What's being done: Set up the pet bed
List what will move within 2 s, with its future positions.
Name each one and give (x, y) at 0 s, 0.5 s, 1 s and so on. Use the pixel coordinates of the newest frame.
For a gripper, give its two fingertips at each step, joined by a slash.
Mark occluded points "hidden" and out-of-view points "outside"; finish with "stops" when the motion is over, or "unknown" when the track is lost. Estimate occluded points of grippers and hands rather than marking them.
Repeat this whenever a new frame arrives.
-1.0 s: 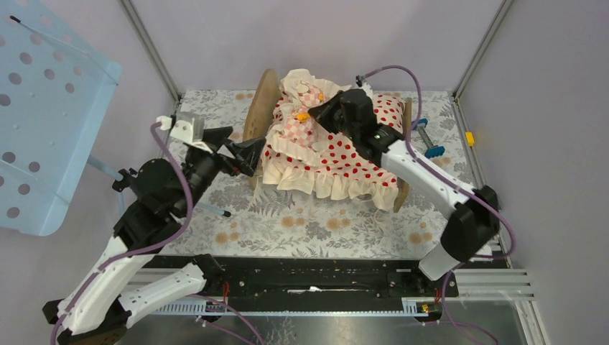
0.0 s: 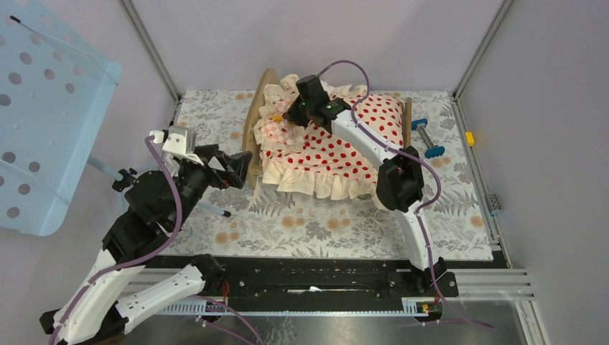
robot's left gripper: (220, 145)/(253, 152) (223, 148)/(255, 154) (220, 150)/(252, 152) (214, 171)/(244, 169) (213, 189)/(244, 184)
robot's right gripper: (284, 117)/(284, 117) (278, 110)/(291, 119) (282, 97)/(305, 108) (334, 125)/(364, 126) (412, 173)/(440, 176)

